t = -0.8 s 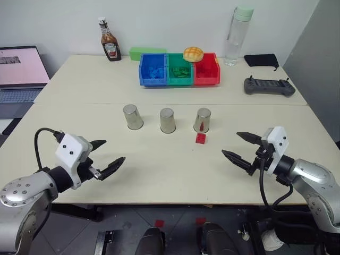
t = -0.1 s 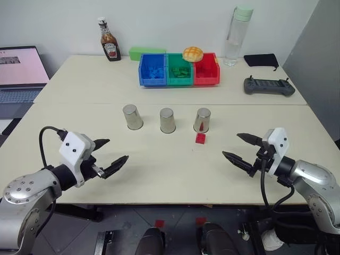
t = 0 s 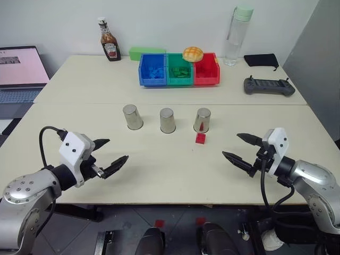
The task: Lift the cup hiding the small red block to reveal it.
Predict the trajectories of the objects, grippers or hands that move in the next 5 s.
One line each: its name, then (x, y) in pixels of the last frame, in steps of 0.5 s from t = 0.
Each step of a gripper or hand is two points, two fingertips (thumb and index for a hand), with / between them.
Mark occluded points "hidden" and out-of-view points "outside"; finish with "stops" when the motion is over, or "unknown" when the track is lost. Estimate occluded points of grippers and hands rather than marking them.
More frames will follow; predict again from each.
steel cup: (202, 120) (202, 120) (201, 119) (203, 129) (174, 124) (160, 120) stops
steel cup: (167, 121) (167, 121) (167, 121) (167, 121) (189, 121) (201, 121) stops
left gripper: (110, 140)/(129, 156) (113, 141)/(130, 157) (113, 141)/(131, 158) (114, 141)/(131, 158) (115, 140)/(132, 158) (116, 140)/(132, 158) (116, 140)/(133, 157) (122, 124)/(142, 138) (143, 122)/(161, 130) (148, 116)/(166, 124) (152, 113)/(170, 120)
right gripper: (236, 134)/(222, 151) (236, 137)/(222, 154) (236, 138)/(222, 155) (236, 138)/(222, 155) (236, 139)/(222, 156) (235, 137)/(221, 155) (234, 134)/(219, 151) (230, 137)/(216, 155) (218, 139)/(206, 158) (213, 140)/(202, 160) (211, 140)/(200, 160)
hand on the left: outside outside (206, 122)/(192, 117) (210, 132)/(196, 130) (180, 129)/(166, 125) outside outside outside outside outside outside
hand on the right: outside outside outside (193, 70)/(181, 78) (190, 98)/(185, 106) outside outside outside outside outside outside

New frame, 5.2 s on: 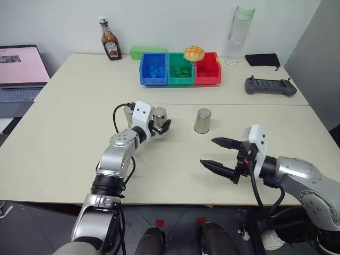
steel cup: (160, 120) (161, 120) (160, 114) (139, 116) (127, 134) stops
left gripper: (152, 112)/(171, 120) (154, 115)/(167, 121) (152, 109)/(167, 114) (130, 113)/(148, 118) (117, 130)/(135, 134) (117, 129)/(134, 134) (117, 129)/(134, 133) (115, 127)/(136, 134) (112, 120)/(133, 127) (119, 121)/(140, 134) (125, 131)/(144, 146)

